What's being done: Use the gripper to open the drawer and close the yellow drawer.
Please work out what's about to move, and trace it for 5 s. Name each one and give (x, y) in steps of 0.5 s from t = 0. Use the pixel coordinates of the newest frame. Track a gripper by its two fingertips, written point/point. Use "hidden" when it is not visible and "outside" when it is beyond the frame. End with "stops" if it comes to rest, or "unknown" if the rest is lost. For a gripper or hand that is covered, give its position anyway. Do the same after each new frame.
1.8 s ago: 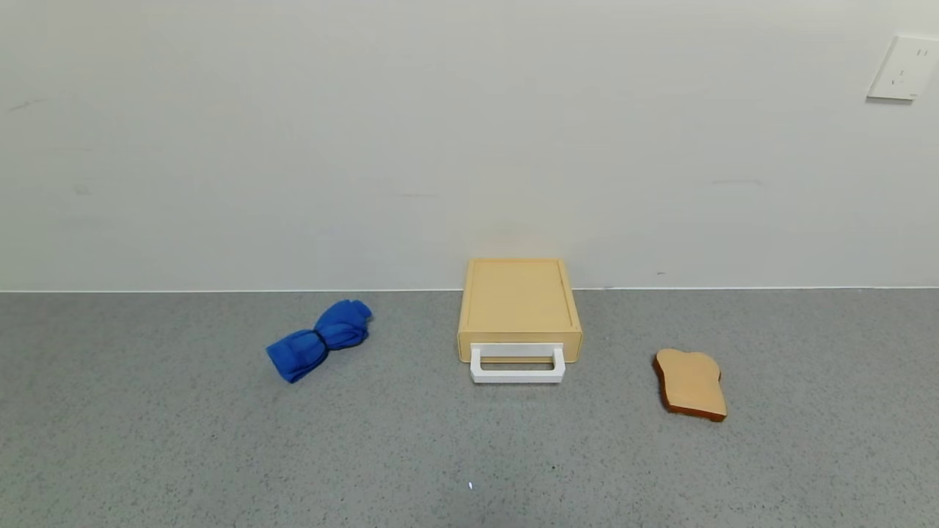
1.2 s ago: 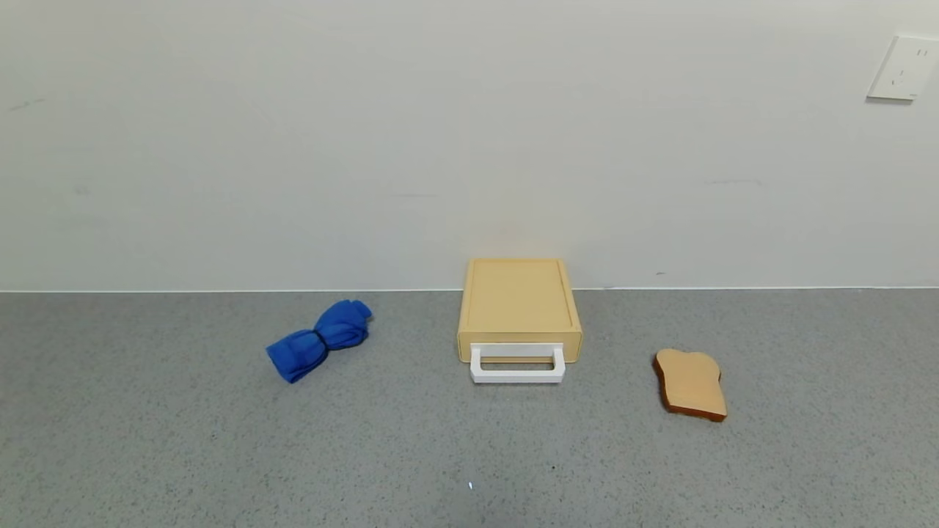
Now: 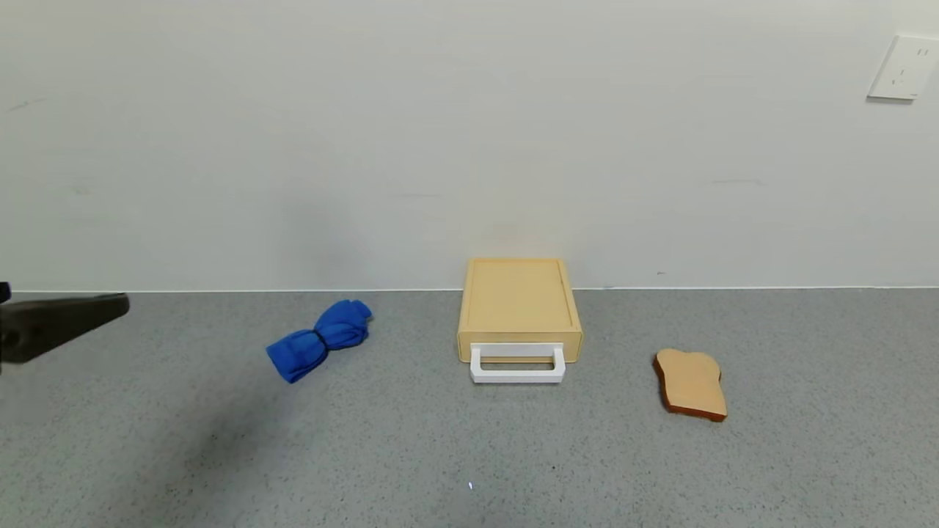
yellow drawer with white handle: (519, 320) (519, 320) (519, 320) (519, 320) (519, 320) (519, 320) (519, 320) (520, 324) (520, 331) (521, 337) (522, 348)
robot's left gripper: (21, 308)/(134, 320) (221, 274)/(306, 272) (380, 331)/(459, 327) (484, 340)/(560, 343) (525, 344)/(590, 362) (521, 355)/(575, 382) (520, 362)/(570, 393) (520, 366)/(569, 399) (519, 377)/(571, 407) (516, 394)/(572, 424) (520, 410)/(580, 441)

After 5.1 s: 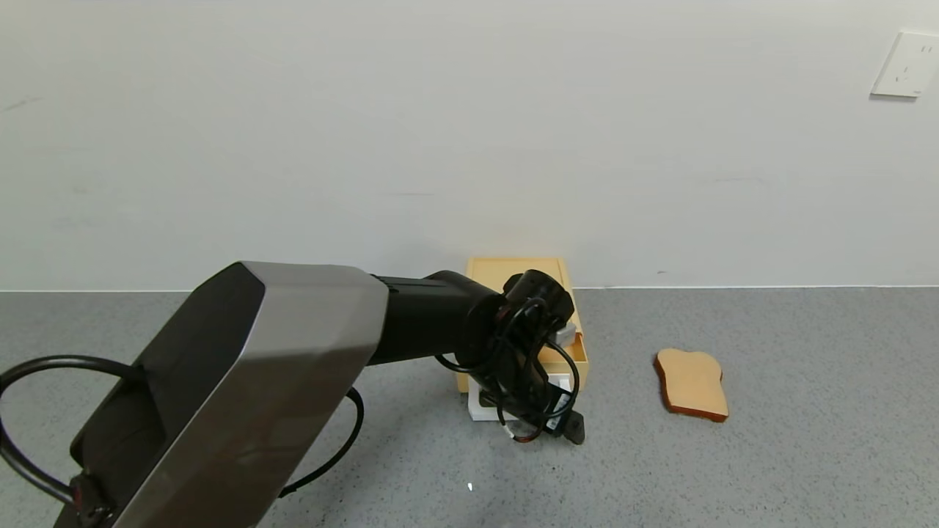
yellow drawer with white handle: (522, 351) (522, 364) (523, 380) (524, 395) stops
robot's left gripper: (521, 412)/(581, 444) (520, 431)/(585, 466) (519, 453)/(589, 491) (522, 466)/(595, 507) (520, 453)/(596, 494) (467, 412)/(547, 450) (397, 362)/(476, 381) (367, 358)/(446, 369) (365, 356)/(445, 363) (408, 386)/(497, 388) (449, 434)/(543, 440)

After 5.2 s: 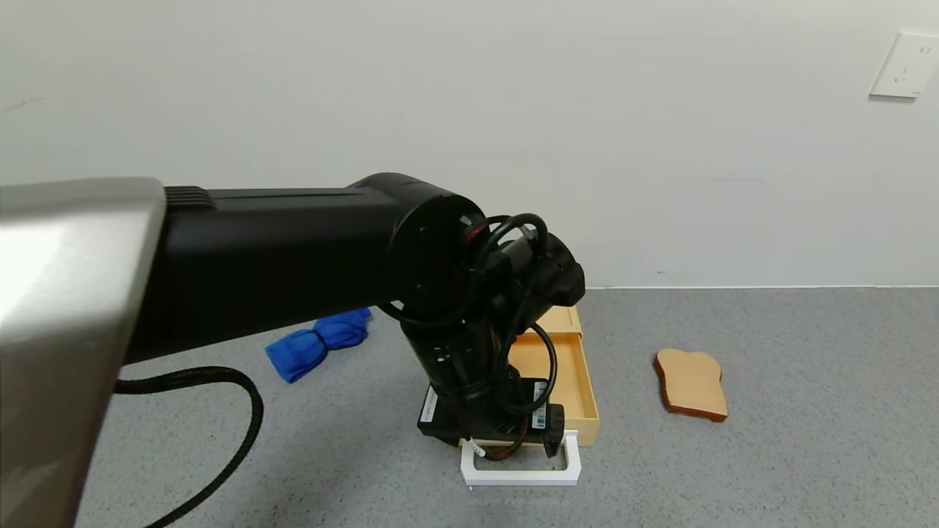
yellow drawer with white handle: (522, 402) (522, 402) (522, 402) (522, 401) (522, 388) (521, 373) (520, 357) (519, 342) (519, 330) (519, 320) (519, 320)
robot's left gripper: (458, 446)/(550, 453) (480, 450)/(564, 458) (478, 443)/(557, 452) (481, 434)/(556, 441) (481, 416)/(553, 422) (487, 402)/(558, 407) (491, 384)/(559, 387) (495, 362)/(558, 368) (490, 348)/(550, 356) (488, 345)/(546, 353) (474, 335)/(536, 347)

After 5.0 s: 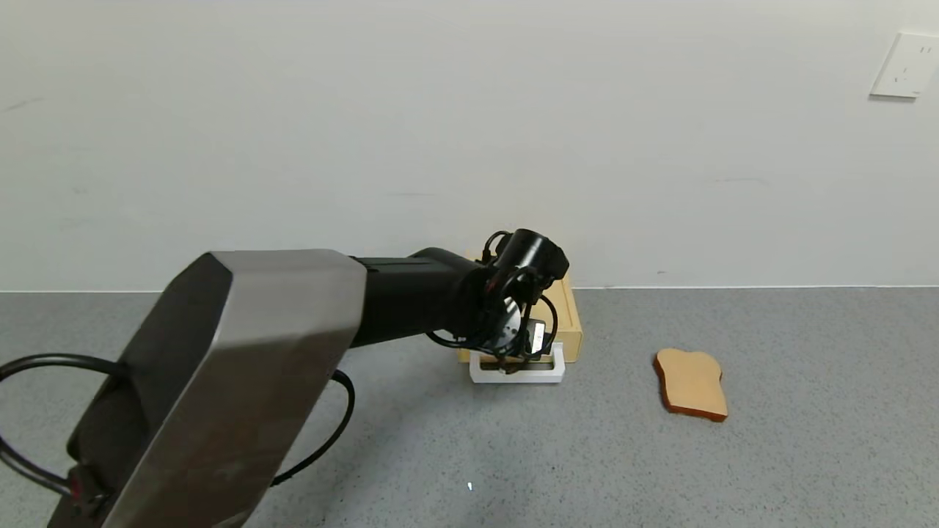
robot's left gripper: (474, 335)/(536, 347) (433, 278)/(504, 283) (329, 227)/(404, 222) (135, 215)/(223, 208) outside/(38, 210) outside outside outside outside outside outside

